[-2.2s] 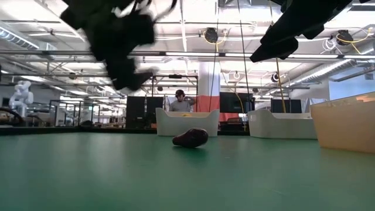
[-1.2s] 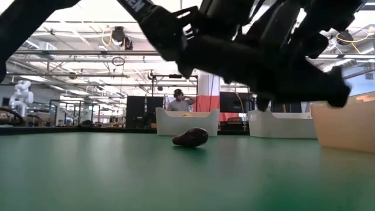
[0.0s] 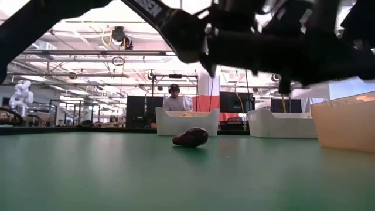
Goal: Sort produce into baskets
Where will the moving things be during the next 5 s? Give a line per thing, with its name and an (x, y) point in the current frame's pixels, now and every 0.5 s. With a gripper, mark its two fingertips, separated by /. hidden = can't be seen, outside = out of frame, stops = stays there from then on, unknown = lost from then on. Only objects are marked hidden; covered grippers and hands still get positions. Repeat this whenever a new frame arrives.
purple produce: hidden hidden hidden hidden hidden hidden hidden hidden hidden (157, 55) (265, 36)
robot's left gripper: outside outside (319, 79)/(330, 71) (162, 65)/(153, 58) (26, 78)/(4, 70) outside outside outside outside (175, 52)/(175, 40) (359, 14)/outside
robot's right gripper: (343, 30)/(334, 52) (334, 28)/(325, 47) (332, 27)/(324, 47) (312, 27)/(310, 43) (281, 31)/(283, 40) (269, 51)/(272, 56) (267, 57)/(269, 61) (264, 52)/(266, 57) (264, 52)/(266, 57) (270, 51)/(269, 61) (307, 72)/(310, 80)

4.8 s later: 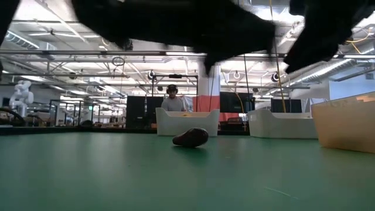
dark purple eggplant: (191, 138) (191, 138) (191, 138) (191, 138) (191, 138) (209, 125) (253, 90) (298, 56) (359, 32) hidden hidden
robot's left gripper: (272, 40)/(276, 28) outside outside (368, 66)/outside (219, 105)/(212, 101) (197, 142)/(183, 144) (199, 146)/(191, 148) (302, 64)/(306, 60) outside outside (333, 50)/(344, 43)
robot's right gripper: (283, 63)/(285, 73) (343, 76)/(344, 83) (349, 73)/(349, 80) (347, 70)/(347, 78) (340, 66)/(340, 75) (335, 66)/(336, 74) (334, 65)/(335, 74) (333, 65)/(334, 74) (333, 65)/(334, 74) (334, 66)/(334, 74) (336, 66)/(337, 75)

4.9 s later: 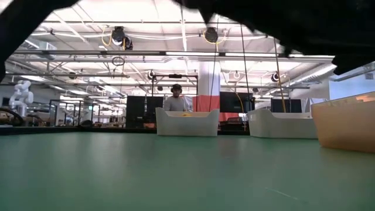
robot's left gripper: outside (205, 37)/(201, 38) (133, 41)/(133, 39) (106, 42)/(106, 34) (99, 41)/(97, 31) (98, 45)/(93, 33) (98, 50)/(93, 37) (98, 50)/(93, 37) (99, 47)/(94, 35) (98, 53)/(93, 42) (98, 53)/(93, 42)
robot's right gripper: (334, 66)/(336, 75) (324, 70)/(330, 78) (291, 68)/(298, 73) (273, 18)/(271, 30) (285, 4)/(284, 5) (289, 31)/(289, 31) (295, 50)/(295, 50) (297, 54)/(297, 54) (294, 69)/(294, 69) stops

